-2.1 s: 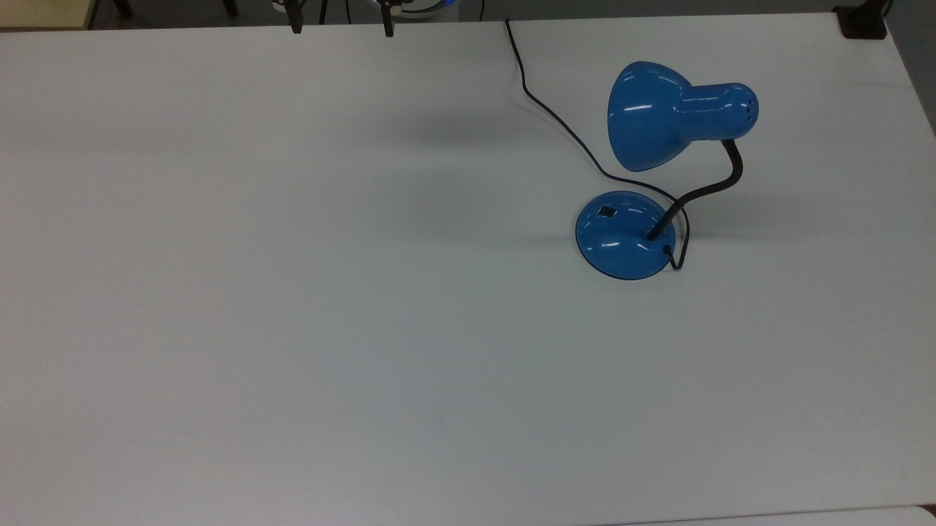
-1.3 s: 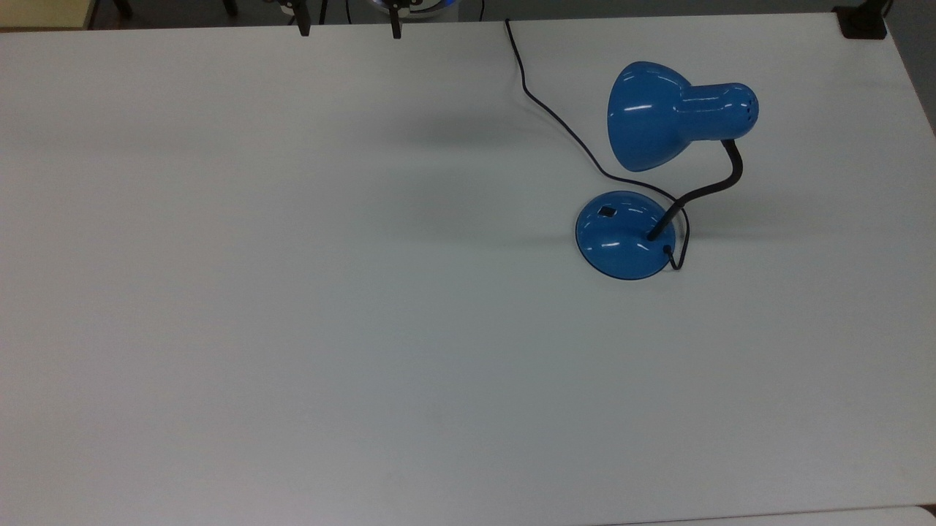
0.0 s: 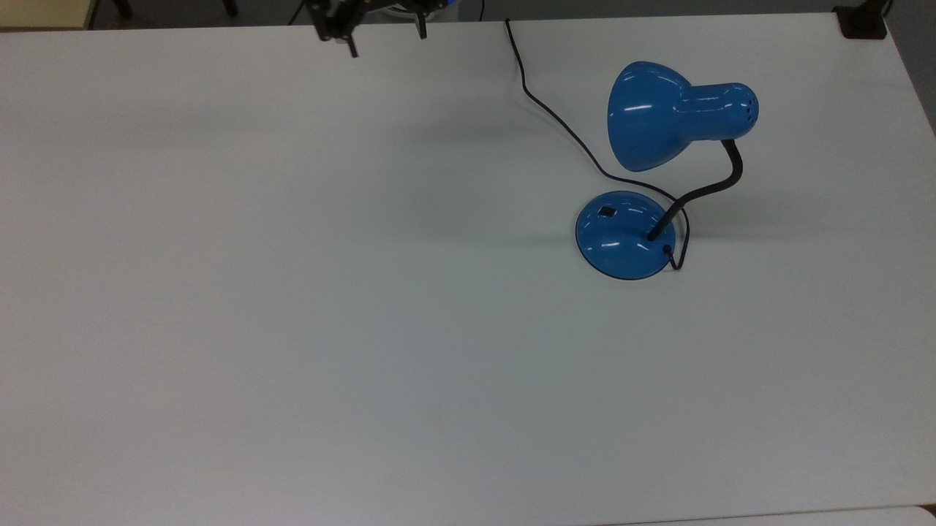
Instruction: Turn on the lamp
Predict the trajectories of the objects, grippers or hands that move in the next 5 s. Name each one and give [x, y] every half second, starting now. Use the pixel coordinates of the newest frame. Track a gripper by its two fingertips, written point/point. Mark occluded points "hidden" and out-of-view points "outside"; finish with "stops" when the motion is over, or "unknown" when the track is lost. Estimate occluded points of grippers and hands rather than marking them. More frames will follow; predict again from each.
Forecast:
gripper: [364, 63]/[424, 47] [454, 102]/[468, 100] [529, 143]/[530, 143] [578, 168]/[579, 168] [594, 189]/[595, 189] [602, 207]/[602, 207] [609, 211]/[610, 211] [619, 212]/[620, 212] [622, 218]/[623, 218] stops

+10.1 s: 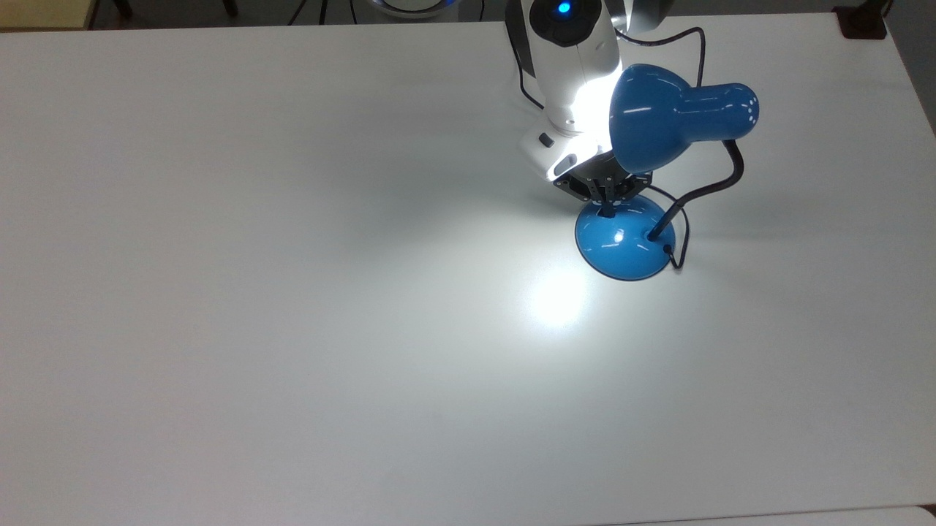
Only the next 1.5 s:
gripper: [615, 217]/[616, 217] [617, 217]/[618, 217] [567, 176]/[579, 176] [455, 124]/[520, 125]

